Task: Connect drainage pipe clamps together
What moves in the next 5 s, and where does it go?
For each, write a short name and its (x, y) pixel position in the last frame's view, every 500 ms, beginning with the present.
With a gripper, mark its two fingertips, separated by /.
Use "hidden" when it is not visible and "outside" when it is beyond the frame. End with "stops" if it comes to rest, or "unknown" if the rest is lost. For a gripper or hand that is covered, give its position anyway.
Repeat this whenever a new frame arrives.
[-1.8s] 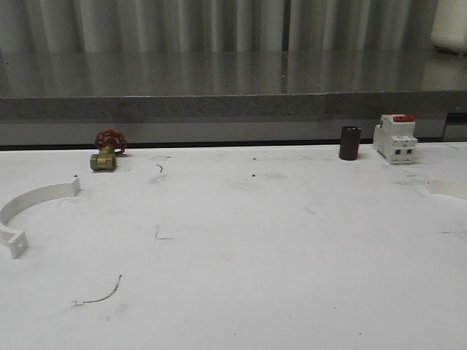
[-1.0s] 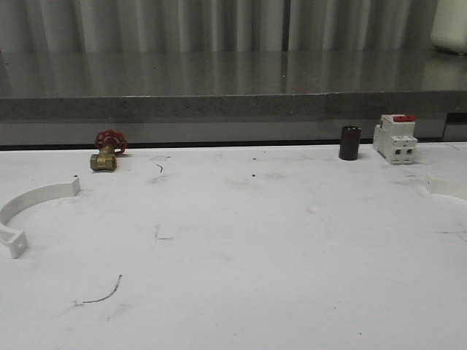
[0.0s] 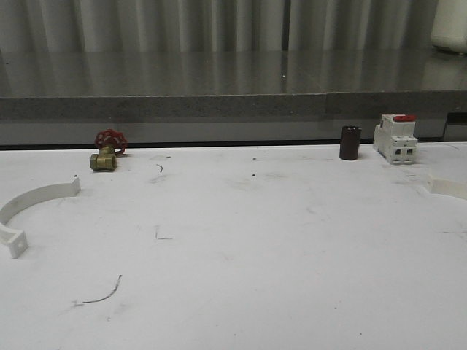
white half-ring pipe clamp: (31, 214) (31, 214) (31, 214) (31, 214) (31, 214) (31, 214) (32, 214) (78, 190) (184, 160) (237, 193) (246, 211)
robot's left gripper: outside outside outside outside outside/(8, 201) outside/(20, 218) outside/(10, 217) (39, 193)/(50, 194) (158, 148)/(170, 149) (211, 193)/(224, 193) (213, 213)/(228, 212)

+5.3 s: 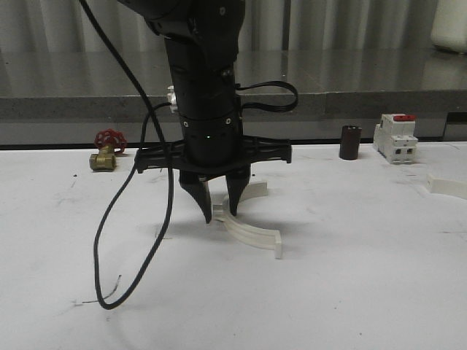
robot's left gripper: (211, 214)/(231, 214) (212, 191)/(233, 191) (140, 25)/(158, 29) outside outside stops

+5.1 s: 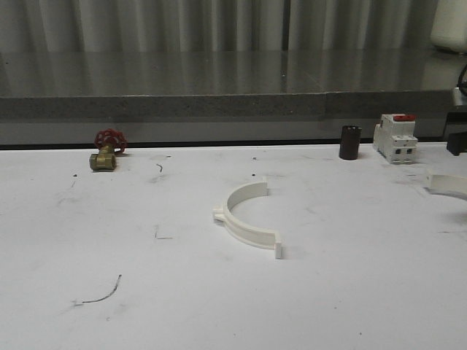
white half-ring pipe clamp: (466, 200) (429, 137) (392, 95) (359, 141) (325, 188) (308, 211) (303, 217) stops
robot's right gripper: outside outside (401, 89)/(421, 89) (368, 158)/(390, 158) (339, 199)/(358, 199) (326, 206)/(344, 207) (320, 215)/(338, 215) (317, 213)/(335, 214) (312, 201)/(339, 202) (405, 40)/(432, 38) outside

